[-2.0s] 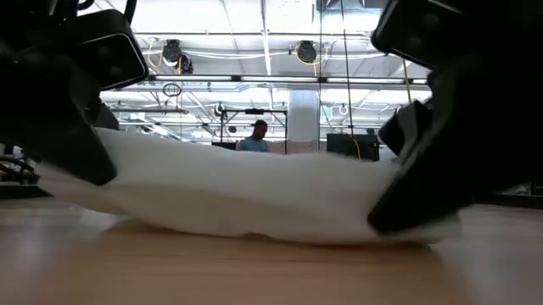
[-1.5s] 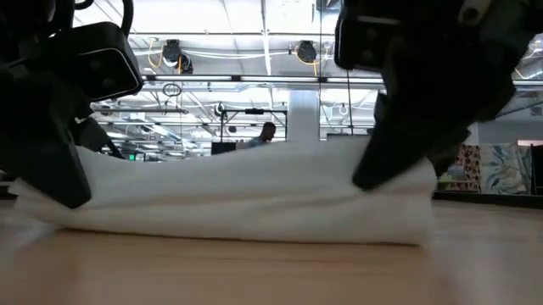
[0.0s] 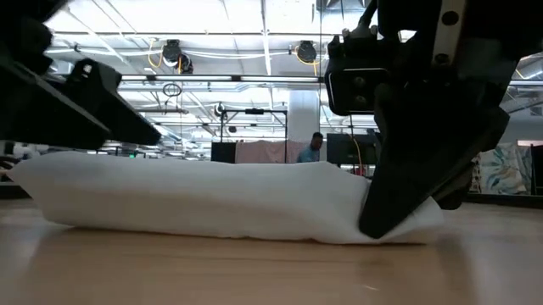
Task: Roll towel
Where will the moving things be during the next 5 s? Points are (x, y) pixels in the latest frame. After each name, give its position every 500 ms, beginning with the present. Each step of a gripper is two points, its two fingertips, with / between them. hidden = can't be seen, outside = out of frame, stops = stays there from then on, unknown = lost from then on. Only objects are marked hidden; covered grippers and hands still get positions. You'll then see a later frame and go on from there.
white towel: (227, 199) (244, 200) (268, 190) (271, 193) (262, 193) (261, 199) (259, 208) stops
robot's left gripper: (156, 138)/(100, 139) (143, 209)/(142, 209) (155, 171)/(155, 171) (171, 191)/(171, 190) (176, 195)/(176, 194) (174, 197)/(174, 196) (188, 194)/(188, 191) (194, 143)/(185, 121) (164, 163)/(115, 180) (182, 187)/(127, 214) (178, 210)/(145, 218)
robot's right gripper: (367, 235)/(367, 235) (385, 236)/(385, 237) (425, 119)/(398, 147) (466, 97)/(394, 106) (351, 148)/(332, 122) (319, 180)/(319, 159) (348, 245)/(345, 217) (349, 272)/(349, 242) (349, 277)/(349, 247) (349, 277)/(349, 247) (350, 275)/(348, 243)

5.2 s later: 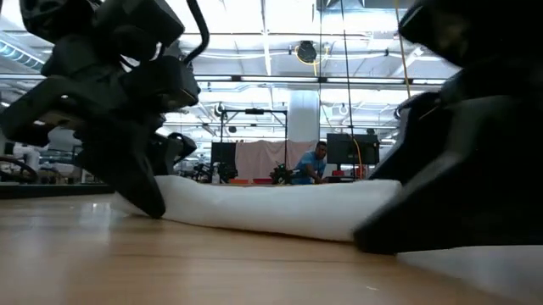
white towel: (259, 208) (255, 206) (256, 201) (253, 203) (229, 202) (248, 206) (251, 208) (253, 208) (255, 211) (255, 211) (237, 211)
robot's left gripper: (169, 215)/(154, 216) (151, 210)/(147, 206) (161, 196)/(160, 193) (165, 194)/(165, 191) (134, 183)/(132, 178) (92, 198)/(60, 164) (121, 104)/(65, 78) (151, 112)/(56, 106) (163, 205)/(76, 235) (128, 222)/(114, 225) (103, 188)/(101, 187)
robot's right gripper: (364, 246)/(353, 213) (414, 168)/(373, 133) (319, 178)/(324, 154) (302, 219)/(318, 205) (329, 254)/(333, 243) (378, 249)/(377, 248) (382, 249)/(382, 249) (384, 252)/(384, 251) (385, 253)/(385, 252) (384, 250)/(383, 250) (425, 113)/(391, 113)

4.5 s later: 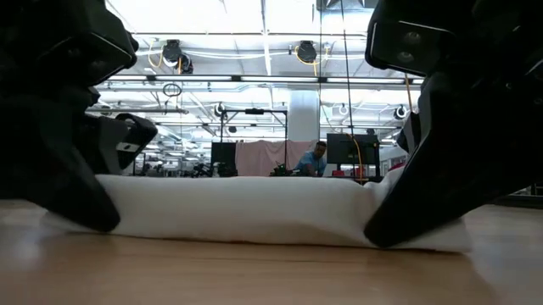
white towel: (255, 211) (237, 211) (219, 210) (216, 208) (199, 209) (196, 210) (192, 211) (189, 212) (186, 213) (194, 202) (221, 164)
robot's left gripper: (128, 222)/(114, 225) (103, 188)/(101, 187) (96, 205)/(95, 205) (102, 203)/(102, 202) (75, 197)/(30, 188) (116, 145)/(25, 135) (102, 208)/(4, 208) (81, 210)/(35, 208) (130, 196)/(34, 210) (77, 204)/outside (122, 132)/(118, 132)
robot's right gripper: (384, 250)/(383, 250) (425, 113)/(391, 113) (379, 191)/(360, 164) (315, 239)/(321, 222) (319, 243)/(319, 242) (318, 253)/(318, 253) (321, 256)/(321, 256) (332, 267)/(332, 266) (333, 267)/(332, 267) (326, 265)/(326, 264) (321, 176)/(322, 177)

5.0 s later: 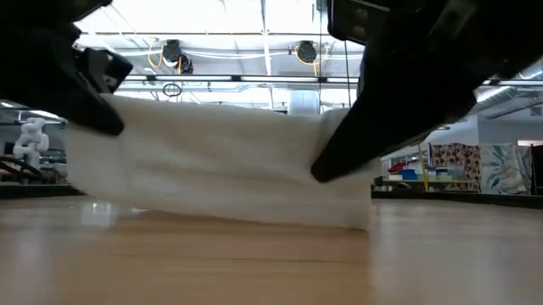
white towel: (221, 164) (199, 181) (184, 196) (191, 204) (185, 203) (179, 202) (175, 204) (175, 204) (174, 198) (174, 199) (171, 202)
robot's left gripper: (122, 132)/(118, 132) (40, 176)/(36, 175) (48, 219)/(46, 218) (59, 215)/(58, 214) (50, 210)/(49, 208) outside outside (24, 235)/(22, 234) (34, 237)/(32, 236) (39, 237)/(38, 236) (39, 237)/(38, 236)
robot's right gripper: (321, 176)/(322, 177) (343, 187)/(343, 189) (380, 224)/(373, 224) (422, 133)/(386, 128) (317, 243)/(312, 192) (278, 243)/(280, 243) (276, 240)/(276, 242) (279, 240)/(281, 244) (361, 144)/(329, 134) (378, 125)/(311, 82) (277, 224)/(263, 179)

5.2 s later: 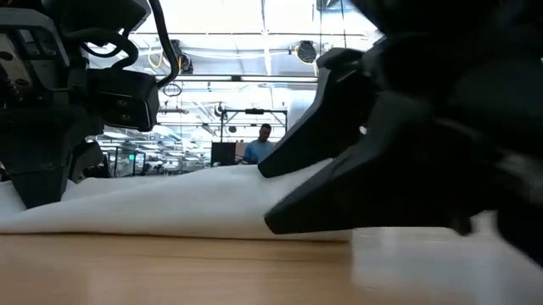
white towel: (170, 204) (170, 208) (170, 202) (170, 203) (170, 203) (172, 203) (170, 196) (180, 194) (189, 196) (198, 199) (207, 201)
robot's left gripper: (39, 237)/(38, 236) (53, 232)/(50, 229) (100, 187)/(84, 164) (115, 103)/(76, 81) (109, 181)/(14, 206) (108, 204)/(59, 227) (56, 193)/(50, 190) (61, 183)/(59, 180) (73, 208)/(72, 206) (71, 207)/(71, 205) (96, 211)/(95, 209)
robot's right gripper: (266, 217)/(260, 171) (268, 240)/(273, 200) (280, 259)/(287, 225) (283, 268)/(293, 238) (284, 269)/(295, 240) (285, 270)/(296, 241) (305, 251)/(297, 212) (357, 193)/(312, 143) (288, 214)/(281, 177) (236, 199)/(242, 190) (251, 219)/(252, 217)

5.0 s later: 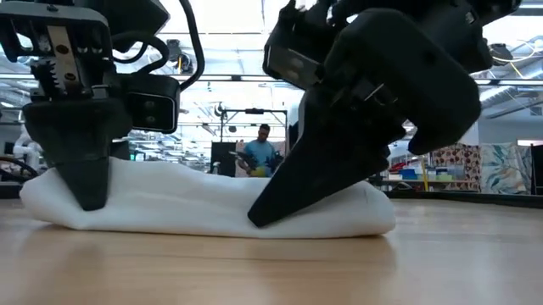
white towel: (207, 201) (200, 199) (192, 197) (192, 199) (193, 201) (193, 203) (193, 203) (193, 203) (182, 202) (170, 201) (161, 200)
robot's left gripper: (96, 211)/(95, 209) (65, 194)/(40, 154) (115, 86)/(74, 46) (100, 144)/(33, 146) (145, 199)/(75, 233) (134, 171)/(57, 209) (137, 180)/(79, 223) (121, 216)/(89, 238) (106, 238)/(102, 240) (75, 222)/(71, 221) (60, 227)/(56, 225)
robot's right gripper: (251, 219)/(252, 217) (258, 225)/(259, 225) (261, 229)/(261, 229) (265, 233)/(265, 234) (264, 233)/(265, 234) (261, 233)/(262, 234) (262, 233)/(263, 234) (263, 234)/(264, 235) (295, 146)/(284, 157) (374, 137)/(339, 126) (290, 204)/(276, 180)

